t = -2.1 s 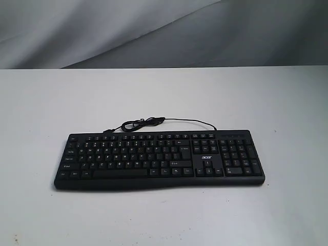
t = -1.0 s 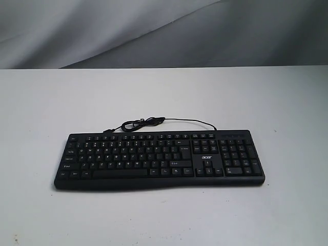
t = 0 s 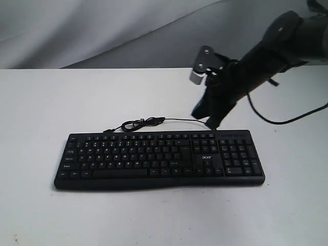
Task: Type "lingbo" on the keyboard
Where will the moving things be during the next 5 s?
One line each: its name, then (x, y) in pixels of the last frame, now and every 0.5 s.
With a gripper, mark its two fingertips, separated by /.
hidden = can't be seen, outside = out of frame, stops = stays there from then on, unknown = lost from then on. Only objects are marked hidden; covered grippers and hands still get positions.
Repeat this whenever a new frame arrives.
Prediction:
robot's right gripper: (201, 115)/(201, 115) (132, 133)/(132, 133) (143, 142)/(143, 142) (145, 150)/(145, 150) (146, 152)/(146, 152) (146, 153)/(146, 153) (147, 155)/(147, 155) (144, 145)/(144, 145) (136, 150)/(136, 150) (137, 148)/(137, 148) (137, 146)/(137, 146)

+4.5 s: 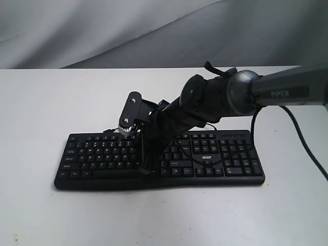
robot's right gripper: (137, 148)/(137, 148) (137, 146)/(137, 146) (137, 149)/(137, 149) (134, 142)/(134, 142) (121, 156)/(121, 156) (122, 161)/(122, 161) (124, 163)/(124, 163) (126, 164)/(126, 164) (115, 146)/(115, 146) (111, 155)/(111, 155) (111, 154)/(111, 154)

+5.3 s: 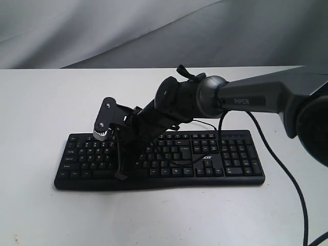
robot's right gripper: (112, 156)/(112, 156) (115, 156)/(115, 156) (114, 158)/(114, 158) (115, 162)/(115, 162) (114, 160)/(114, 160) (135, 138)/(135, 138) (145, 143)/(145, 143) (145, 145)/(145, 145) (144, 147)/(144, 147) (144, 148)/(144, 148) (142, 140)/(142, 140)

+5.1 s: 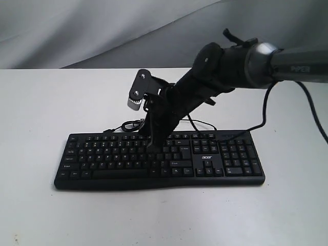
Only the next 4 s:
robot's right gripper: (141, 134)/(141, 134) (138, 13)/(138, 13) outside outside outside outside outside outside outside

